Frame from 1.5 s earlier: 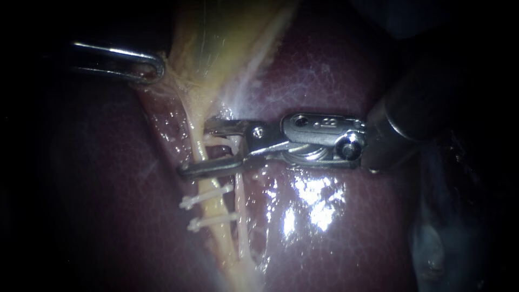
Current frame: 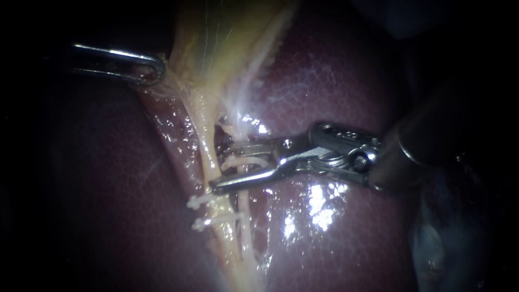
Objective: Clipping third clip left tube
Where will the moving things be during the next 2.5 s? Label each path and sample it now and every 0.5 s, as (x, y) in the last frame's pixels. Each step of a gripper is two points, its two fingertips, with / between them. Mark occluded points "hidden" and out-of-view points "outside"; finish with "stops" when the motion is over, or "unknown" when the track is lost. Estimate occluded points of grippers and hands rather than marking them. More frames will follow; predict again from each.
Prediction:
white surgical clip: (239, 165) (224, 165) (209, 160) (199, 156) (197, 156) (194, 155)
right gripper: (211, 187)/(218, 154) (195, 183)/(199, 153) (179, 177)/(180, 149) (168, 171)/(170, 147) (166, 168)/(167, 149) (163, 164)/(164, 151)

